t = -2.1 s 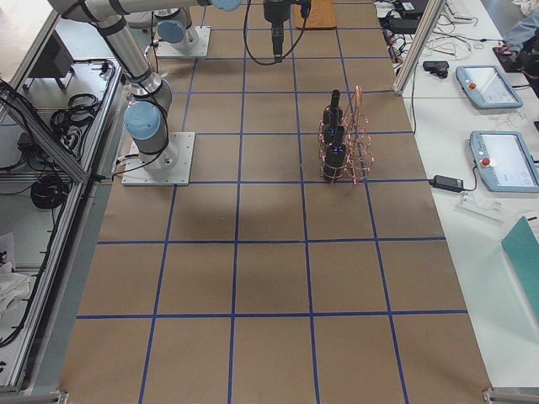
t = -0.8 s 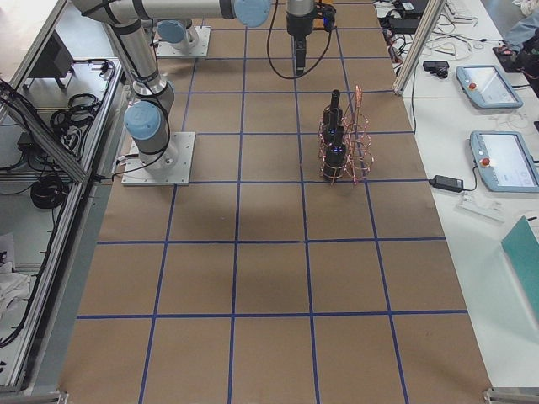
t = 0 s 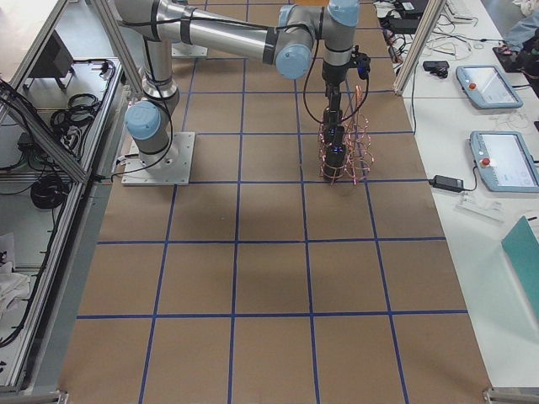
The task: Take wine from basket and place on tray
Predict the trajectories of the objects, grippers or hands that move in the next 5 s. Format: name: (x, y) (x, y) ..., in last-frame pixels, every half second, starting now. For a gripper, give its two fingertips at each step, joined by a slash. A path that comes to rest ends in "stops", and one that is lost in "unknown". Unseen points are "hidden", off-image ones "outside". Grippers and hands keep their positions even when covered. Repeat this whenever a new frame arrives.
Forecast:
dark wine bottle: (334, 140) (334, 140) (334, 139) (334, 137) (328, 131) (311, 115) (293, 98) (279, 85) (266, 72) (261, 63) (257, 55)
robot's right gripper: (329, 97)/(331, 115) (331, 105)/(334, 123) (332, 109)/(334, 124) (334, 114)/(334, 121) (339, 106)/(339, 112) (328, 84)/(328, 91) (298, 67)/(297, 73) (279, 55)/(277, 61) (267, 44)/(265, 49) (261, 35)/(258, 40) (254, 29)/(251, 33)

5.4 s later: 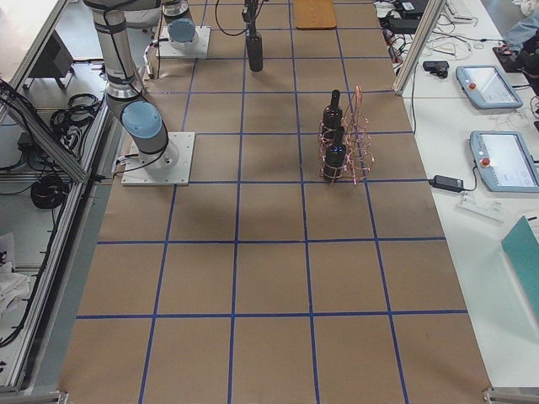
robot's left gripper: outside outside outside outside outside outside outside/(264, 8) (256, 10)/(255, 21) (252, 18)/(250, 30) (250, 22)/(248, 33) (247, 25)/(245, 34)
robot's right gripper: (254, 25)/(252, 29) (253, 24)/(250, 29) (254, 24)/(251, 30) (258, 14)/(251, 27) (269, 16)/(263, 30) (281, 32)/(280, 48) (286, 39)/(285, 56) stops

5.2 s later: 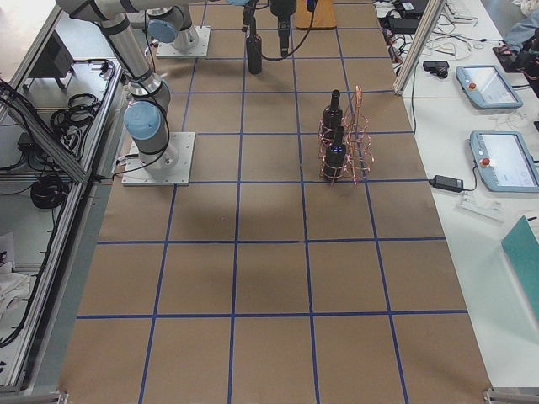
dark wine bottle: (253, 50) (254, 50) (255, 50) (255, 50) (254, 50) (254, 49) (254, 48) (263, 40) (280, 25) (296, 12) (311, 0)
robot's left gripper: (247, 26)/(245, 33) (249, 29)/(249, 31) (251, 29)/(251, 30) (251, 23)/(251, 32) (252, 22)/(253, 32) (252, 27)/(252, 32) (251, 27)/(251, 31) (259, 15)/(260, 19) outside/(282, 0) outside outside

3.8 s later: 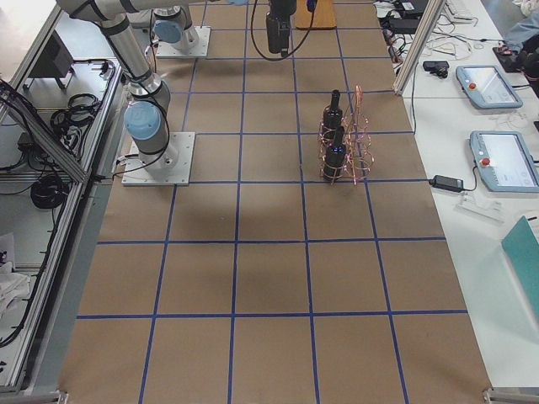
dark wine bottle: (274, 30) (290, 17) (306, 3) (313, 0) (318, 0) stops
robot's left gripper: (273, 4)/(273, 8) outside outside outside outside outside outside outside outside outside outside

